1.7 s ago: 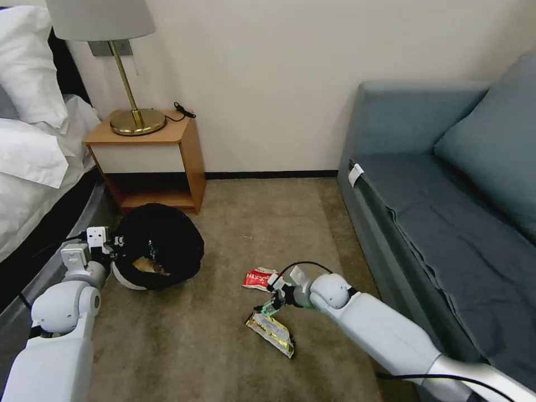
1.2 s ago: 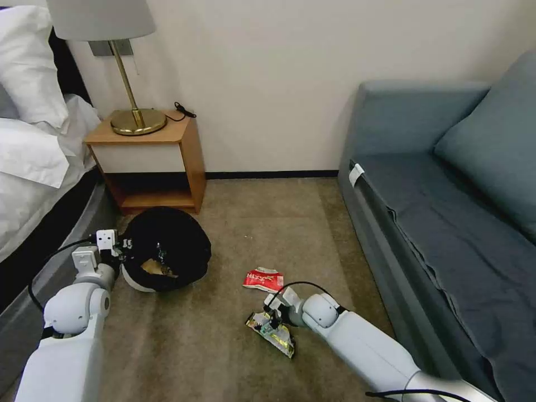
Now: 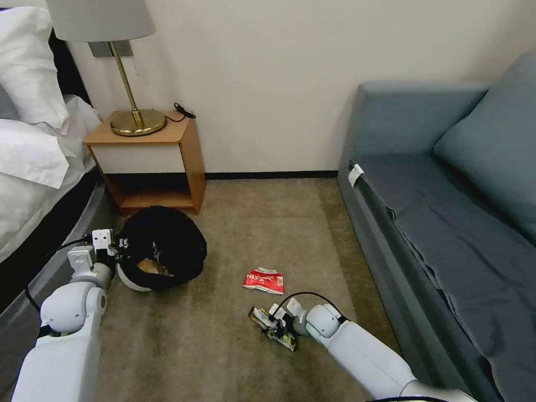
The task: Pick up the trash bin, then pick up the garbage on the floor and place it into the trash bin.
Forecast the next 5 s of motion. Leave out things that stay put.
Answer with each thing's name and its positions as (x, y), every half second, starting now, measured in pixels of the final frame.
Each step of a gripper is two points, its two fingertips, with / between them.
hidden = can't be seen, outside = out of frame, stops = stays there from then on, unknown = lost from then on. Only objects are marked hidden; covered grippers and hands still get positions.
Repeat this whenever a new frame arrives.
white trash bin with black liner: (161, 249) (163, 249) (167, 248) (173, 245) (175, 244) (174, 244) (176, 248) (168, 248) (159, 250) stops
gold and silver foil wrapper: (273, 327) (271, 315) (251, 279) (218, 245) (195, 239) (181, 244) (180, 257) (176, 263) (168, 265) stops
robot's left gripper: (124, 234)/(126, 234) (126, 235)/(127, 235) (130, 234)/(132, 234) (137, 231)/(139, 231) (143, 227)/(144, 227) (142, 229)/(144, 229) (141, 234)/(142, 234) (132, 233)/(133, 233) (121, 236)/(122, 236) (123, 233)/(124, 233) (124, 232)/(125, 232)
robot's right gripper: (275, 321)/(266, 334) (270, 320)/(269, 322) (249, 279)/(249, 279) (207, 240)/(207, 240) (188, 233)/(188, 233) (175, 238)/(167, 245) (194, 234)/(174, 251) (216, 225)/(196, 243) (246, 248)/(228, 266) (268, 258)/(252, 277) (274, 266)/(258, 285)

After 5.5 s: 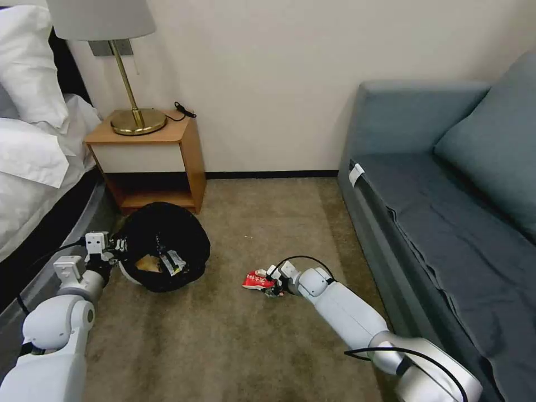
white trash bin with black liner: (163, 247) (165, 245) (166, 246) (165, 248) (163, 249) (165, 248) (169, 247) (171, 248) (172, 249) (166, 262) (152, 277)
gold and silver foil wrapper: (173, 262) (175, 261) (174, 262) (174, 264) (171, 265) (174, 264) (178, 262) (180, 260) (181, 258) (174, 266) (162, 278)
red and white wrapper: (263, 281) (262, 283) (262, 281) (261, 279) (254, 261) (230, 235) (199, 226) (198, 234) (196, 243) (188, 258) (176, 268)
robot's left gripper: (125, 232)/(126, 232) (127, 231)/(128, 231) (131, 231)/(133, 231) (129, 234)/(130, 234) (124, 236)/(126, 236) (128, 234)/(130, 234) (133, 232)/(134, 232) (138, 233)/(139, 233) (137, 234)/(139, 234) (125, 251)/(126, 250) (108, 273)/(112, 269)
robot's right gripper: (274, 276)/(264, 290) (273, 282)/(270, 286) (273, 283)/(273, 283) (269, 277)/(269, 277) (264, 261)/(264, 261) (245, 224)/(245, 224) (198, 225)/(198, 225) (195, 239)/(193, 240) (210, 219)/(195, 231) (253, 201)/(229, 213) (248, 206)/(224, 219)

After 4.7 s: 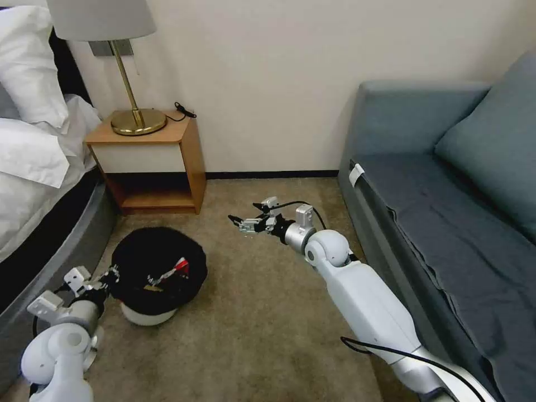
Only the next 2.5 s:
white trash bin with black liner: (158, 275) (148, 279) (135, 283) stops
gold and silver foil wrapper: (167, 276) (158, 279) (145, 288) hidden hidden hidden
red and white wrapper: (181, 267) (173, 269) (161, 275) (159, 276) stops
robot's left gripper: (116, 266)/(117, 265) (102, 275)/(110, 267) (48, 296)/(80, 275) (74, 225)/(116, 221) (141, 226)/(175, 227) (154, 228)/(186, 230)
robot's right gripper: (254, 206)/(230, 218) (247, 207)/(224, 220) (247, 210)/(224, 223) (262, 210)/(237, 213) (285, 220)/(263, 216) (287, 226)/(265, 220)

